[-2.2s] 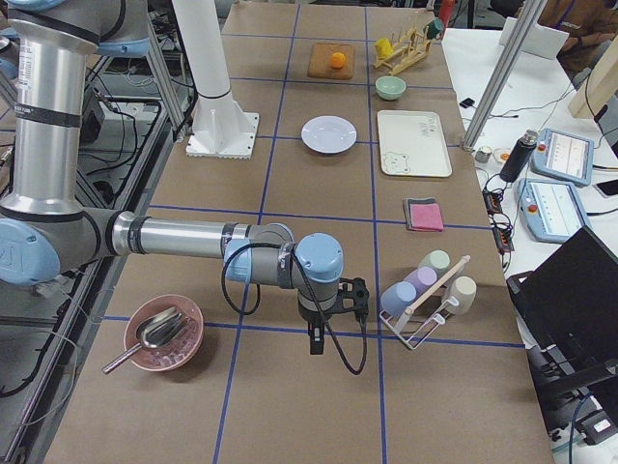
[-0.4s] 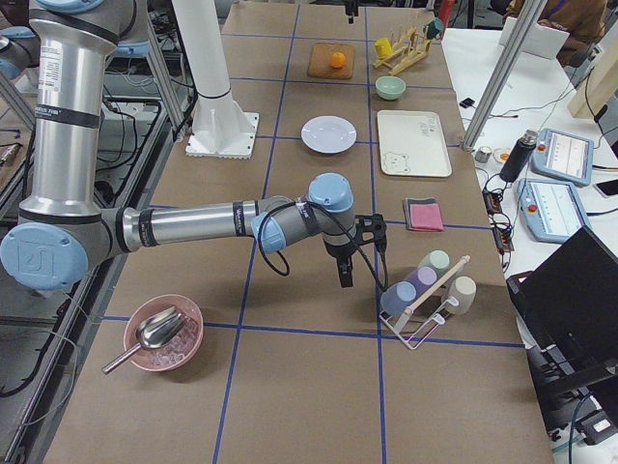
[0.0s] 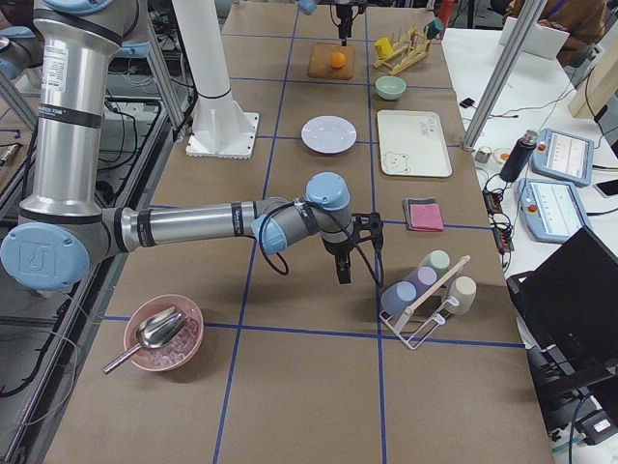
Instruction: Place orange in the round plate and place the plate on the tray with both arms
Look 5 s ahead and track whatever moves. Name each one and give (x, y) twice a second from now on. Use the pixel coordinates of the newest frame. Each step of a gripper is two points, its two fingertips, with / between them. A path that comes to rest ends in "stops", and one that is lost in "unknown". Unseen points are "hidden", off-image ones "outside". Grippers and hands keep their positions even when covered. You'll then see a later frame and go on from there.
orange: (337, 60) (337, 60) (340, 62) (343, 64) (342, 75) (333, 107) (328, 130) stops
robot's left gripper: (349, 43)/(345, 51) (343, 54)/(338, 62) (341, 59)/(335, 67) (340, 62)/(335, 68) (345, 74)/(343, 80) (333, 109)/(332, 118) (330, 127)/(330, 137) (336, 111)/(334, 123) (349, 58)/(344, 69) (360, 11)/(352, 21) outside
robot's right gripper: (344, 250)/(347, 279) (344, 251)/(346, 280) (345, 252)/(347, 282) (345, 252)/(348, 281) (348, 240)/(350, 269) (352, 224)/(351, 251) (352, 218)/(351, 246) (359, 196)/(354, 224) (352, 153)/(341, 179) (328, 134)/(316, 158) (302, 130)/(292, 152)

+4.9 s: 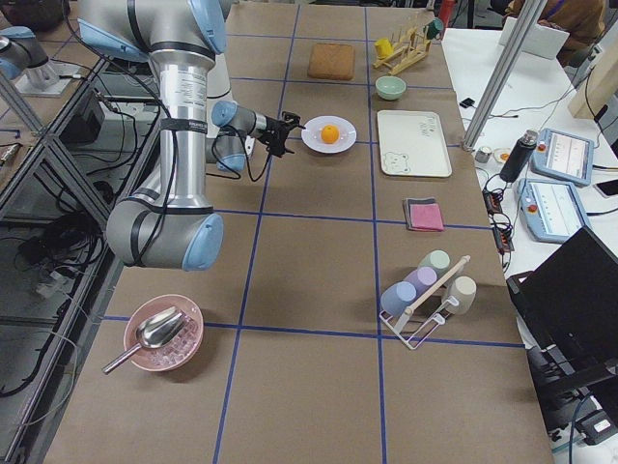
orange: (329, 133) (329, 133) (329, 133) (335, 133) (347, 132) (373, 130) (405, 130) (412, 133) stops
white round plate: (328, 134) (328, 134) (328, 134) (333, 132) (342, 130) (367, 126) (398, 126) (404, 130) stops
robot's right gripper: (306, 130)/(295, 152) (302, 131)/(291, 149) (317, 136)/(306, 150) (326, 140)/(317, 151) (326, 139)/(324, 141) (349, 134)/(347, 136) (385, 136)/(384, 138) (399, 134)/(397, 136) (394, 129)/(383, 146) (399, 144)/(391, 163) (399, 200)/(400, 224)

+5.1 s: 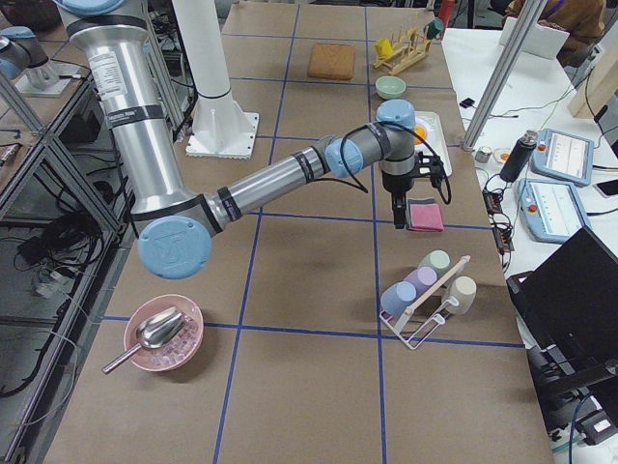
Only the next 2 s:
robot's right gripper: (397, 208)/(398, 232) (353, 284)/(356, 317) (324, 311)/(322, 347) stops

